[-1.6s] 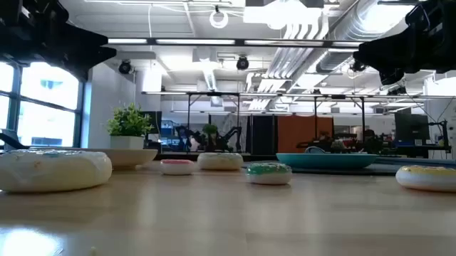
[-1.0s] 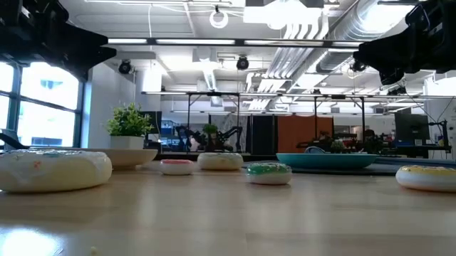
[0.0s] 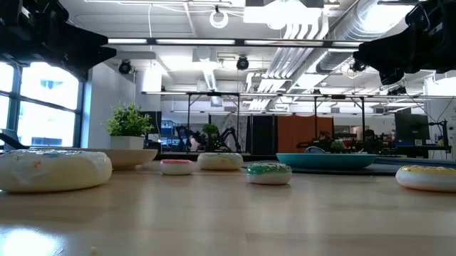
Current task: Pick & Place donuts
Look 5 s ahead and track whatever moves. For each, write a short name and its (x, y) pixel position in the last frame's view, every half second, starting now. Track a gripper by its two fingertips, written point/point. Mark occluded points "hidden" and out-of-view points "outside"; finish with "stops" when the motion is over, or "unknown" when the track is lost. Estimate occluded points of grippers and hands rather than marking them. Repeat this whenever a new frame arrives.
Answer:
large cream donut: (220, 161) (220, 161) (220, 161) (220, 161) (220, 161) (220, 161) (218, 155) (196, 127) (140, 118) (130, 149) (131, 152)
beige plate: (95, 159) (95, 159) (95, 159) (95, 159) (95, 159) (95, 159) (95, 159) (95, 159) (95, 155) (93, 143) (96, 149)
robot's left gripper: (115, 55)/(107, 45) (115, 53)/(107, 42) (115, 24)/(106, 8) (159, 31)/(160, 19) (223, 97)/(230, 90) (223, 149)/(231, 146) (222, 157)/(227, 157) (206, 103)/(206, 103) (149, 123)/(149, 123) (142, 140)/(142, 140) (128, 134)/(128, 134)
robot's right gripper: (359, 49)/(354, 56) (359, 49)/(354, 56) (359, 49)/(354, 54) (352, 54)/(351, 60) (352, 50)/(351, 55) (352, 65)/(351, 71) (353, 68)/(351, 73) (352, 66)/(350, 72) (352, 70)/(350, 76) stops

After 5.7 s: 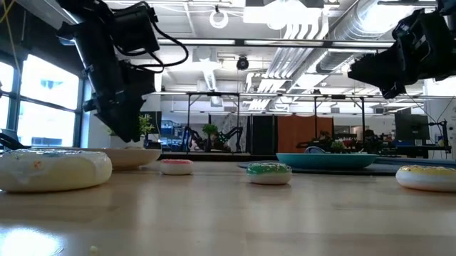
large white sprinkled donut: (50, 171) (50, 171) (50, 171) (49, 171) (42, 171) (55, 156) (74, 130) (79, 131) (88, 139) (90, 146) (92, 151)
robot's left gripper: (131, 138)/(139, 138) (167, 102)/(169, 96) (119, 103)/(119, 90) (80, 158)/(78, 153) (66, 171)/(62, 169) (77, 140)/(77, 140) (89, 107)/(89, 107) (96, 111)/(96, 111) (96, 121)/(97, 122) (108, 114)/(112, 121) (178, 98)/(183, 94)
robot's right gripper: (352, 68)/(348, 75) (348, 67)/(343, 73) (339, 43)/(329, 50) (327, 51)/(313, 57) (314, 61)/(303, 65) (313, 62)/(303, 65) (314, 62)/(303, 65) (314, 62)/(303, 65) (314, 62)/(303, 65) (311, 53)/(301, 56) (340, 35)/(325, 43)

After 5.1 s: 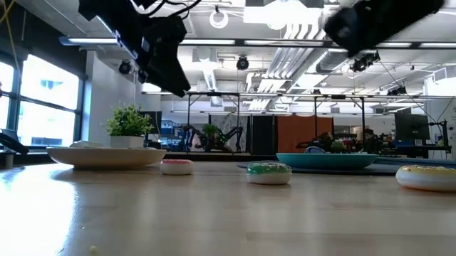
large pink donut with chocolate drizzle: hidden hidden hidden (407, 127) (202, 66) (135, 119) (113, 136) (113, 144) stops
robot's left gripper: (185, 94)/(189, 88) (186, 93)/(191, 87) (186, 93)/(191, 87) (195, 78)/(199, 72) (187, 38)/(190, 29) (150, 42)/(155, 39) (140, 45)/(146, 43) (139, 45)/(145, 43) (139, 46)/(145, 43) (160, 37)/(166, 32) (174, 39)/(181, 33)
robot's right gripper: (373, 49)/(354, 58) outside outside (420, 104)/(415, 106) (209, 54)/(209, 54) (138, 105)/(138, 105) (118, 125)/(121, 125) (133, 107)/(142, 107) (236, 64)/(235, 65) (369, 98)/(358, 104) (427, 167)/(409, 177)

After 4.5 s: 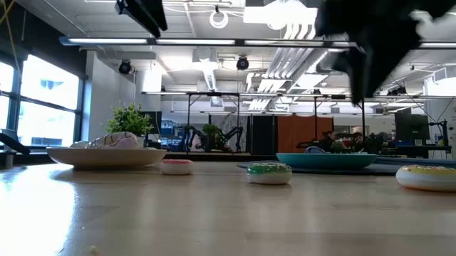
small yellow iced donut: (432, 178) (432, 178) (416, 173) (383, 150) (325, 102) (317, 132) (309, 151) hidden hidden hidden hidden
robot's left gripper: (160, 37)/(166, 32) (174, 39)/(181, 33) (179, 45)/(186, 41) (204, 29)/(213, 20) (227, 5)/outside (229, 2)/outside stops
robot's right gripper: (369, 98)/(358, 104) (427, 167)/(409, 177) (408, 169)/(405, 170) (374, 135)/(373, 136) (325, 98)/(325, 98) (318, 127)/(318, 127) (309, 146)/(310, 146) (309, 148)/(314, 147) (303, 145)/(309, 145) (302, 145)/(308, 146) (298, 142)/(304, 143)

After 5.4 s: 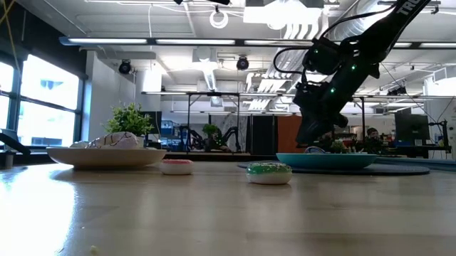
small green iced donut: (269, 174) (269, 174) (269, 174) (278, 161) (293, 141) (308, 121) (336, 143) hidden hidden hidden hidden
small pink iced donut: (177, 167) (177, 167) (177, 167) (177, 167) (177, 167) (177, 167) (177, 167) (177, 167) (177, 167) (176, 168) (199, 155)
robot's left gripper: (229, 1)/outside (229, 1)/outside (229, 1)/outside (229, 1)/outside (226, 7)/outside (188, 37)/(192, 26) (187, 31)/(192, 19) (188, 31)/(194, 21) (187, 65)/(190, 57) (169, 155)/(168, 159) (199, 169)/(199, 169)
robot's right gripper: (297, 141)/(303, 143) (315, 142)/(318, 144) (327, 119)/(325, 123) (296, 109)/(291, 115) (267, 181)/(264, 179) (298, 121)/(297, 121) (339, 149)/(339, 149) (336, 151)/(339, 150) (328, 127)/(334, 126) (319, 111)/(323, 112) (322, 110)/(325, 111)

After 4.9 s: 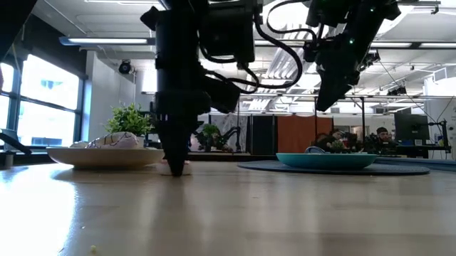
small pink iced donut: (175, 168) (294, 106) (296, 143) (301, 136) (306, 128) (310, 122) hidden hidden hidden hidden hidden
robot's left gripper: (178, 172)/(178, 175) (297, 107)/(297, 107) (299, 141)/(301, 141) (296, 141)/(307, 137) (308, 122)/(316, 119) (311, 121)/(319, 117) (304, 121)/(310, 116) (243, 21)/(243, 7) (168, 2)/outside (144, 81)/(139, 67) (140, 92)/(134, 79)
robot's right gripper: (319, 110)/(323, 111) (358, 107)/(362, 107) (354, 87)/(361, 90) (349, 86)/(356, 89) (312, 97)/(318, 102) (320, 123)/(326, 128) (306, 97)/(309, 104) (351, 75)/(348, 84) outside/(453, 111) outside outside

